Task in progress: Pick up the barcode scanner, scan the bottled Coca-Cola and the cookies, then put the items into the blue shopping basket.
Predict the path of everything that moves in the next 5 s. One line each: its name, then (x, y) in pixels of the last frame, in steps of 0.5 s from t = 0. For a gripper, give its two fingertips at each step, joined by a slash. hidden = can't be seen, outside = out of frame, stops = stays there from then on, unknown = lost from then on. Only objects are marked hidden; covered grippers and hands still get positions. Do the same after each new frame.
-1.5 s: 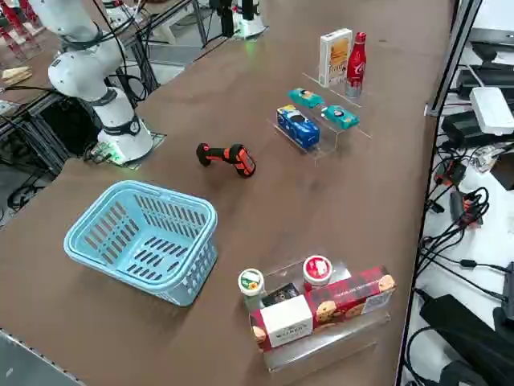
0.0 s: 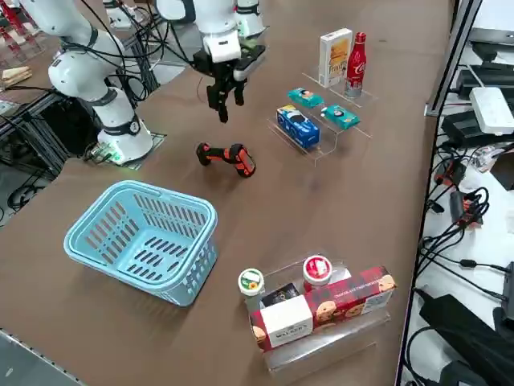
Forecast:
orange and black barcode scanner: (229, 158) (229, 158) (229, 158) (229, 158) (227, 155) (232, 136) (248, 106) (277, 84) (294, 75) (302, 78) (309, 81)
gripper: (225, 121)/(241, 105) (210, 145)/(226, 128) (214, 155)/(229, 139) (219, 165)/(232, 150) (222, 164)/(228, 156) (222, 149)/(229, 141) (241, 110)/(248, 101) (265, 84)/(271, 71) (291, 82)/(295, 67) (301, 76)/(304, 61) (304, 86)/(306, 72)

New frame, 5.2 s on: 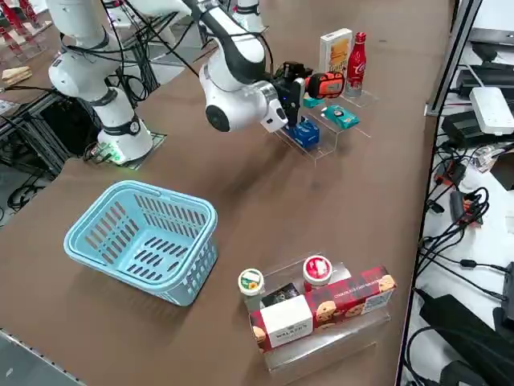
orange and black barcode scanner: (313, 82) (314, 84) (315, 86) (314, 87) (306, 85) (294, 83) (280, 83) (280, 82) (279, 81) (278, 86) (272, 102)
gripper: (308, 86)/(310, 72) (312, 86)/(314, 73) (312, 86)/(314, 74) (310, 88)/(312, 76) (307, 86)/(308, 74) (290, 84)/(291, 72) (278, 84)/(279, 72) (277, 80)/(277, 69) (277, 83)/(278, 71) (276, 82)/(277, 70) (265, 112)/(265, 98)

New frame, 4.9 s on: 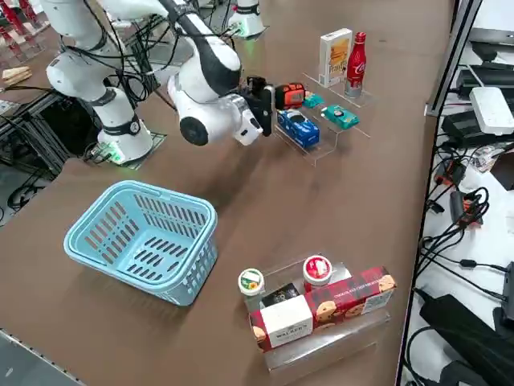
orange and black barcode scanner: (277, 93) (256, 127) (236, 161) (228, 168) (225, 168) stops
gripper: (270, 102)/(270, 88) (249, 143)/(251, 129) (227, 174)/(233, 163) (221, 172)/(228, 163) (215, 174)/(222, 165) (210, 178)/(221, 165) (226, 160)/(242, 140) (272, 79)/(286, 58) (327, 45)/(333, 26) (359, 51)/(362, 33) (368, 44)/(371, 25)

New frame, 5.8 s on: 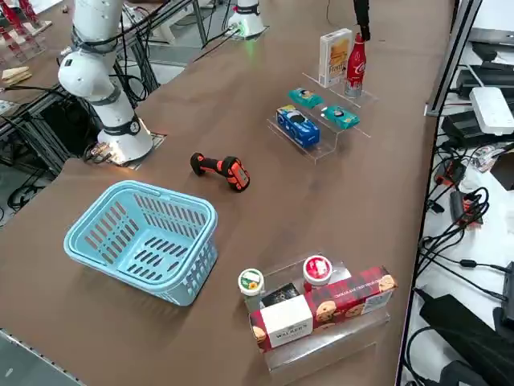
red Coca-Cola bottle: (356, 68) (356, 68) (356, 68) (349, 70) (337, 75) (324, 80) (262, 122) (185, 175) (130, 222) (141, 248) (143, 257)
gripper: (367, 39)/(366, 23) (364, 47)/(363, 32) (360, 50)/(360, 38) (360, 48)/(360, 42) (358, 51)/(358, 44) (339, 56)/(338, 49) (253, 93)/(255, 82) (142, 157)/(146, 144) (114, 213)/(118, 200) (127, 240)/(131, 227) (130, 257)/(134, 242)

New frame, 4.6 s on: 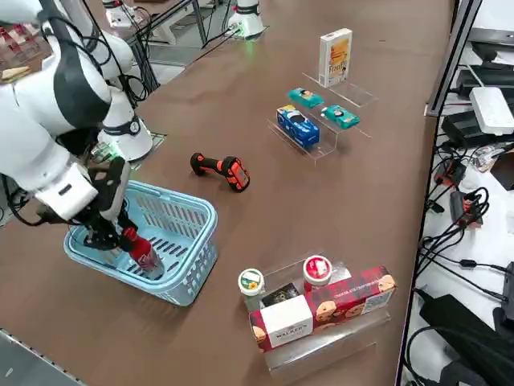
gripper: (130, 248)/(133, 234) (129, 259)/(135, 237) (138, 238)/(142, 202) (201, 134)/(199, 105) (283, 49)/(276, 31) (325, 26)/(320, 11) (349, 28)/(344, 15) (349, 27)/(342, 16) (348, 34)/(339, 23) (346, 42)/(338, 31) (341, 48)/(337, 42)

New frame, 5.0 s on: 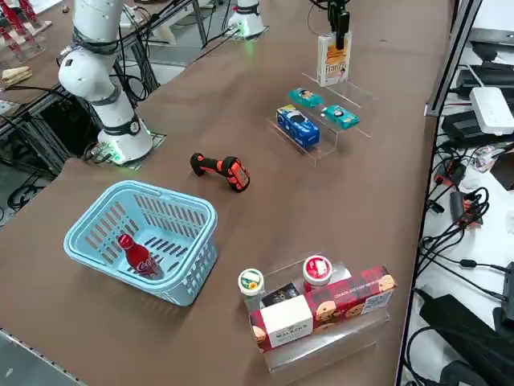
white and orange cookie box: (334, 59) (311, 60) (287, 61) (263, 62) (170, 111) (139, 153) (129, 192) (141, 213) (161, 225) (171, 230) (171, 230)
gripper: (341, 48)/(337, 42) (337, 50)/(335, 46) (328, 49)/(326, 44) (267, 50)/(267, 43) (174, 99)/(177, 91) (121, 158)/(128, 149) (117, 192)/(125, 182) (137, 212)/(144, 202) (136, 227)/(150, 204) (137, 224)/(154, 196) (170, 157)/(185, 128)

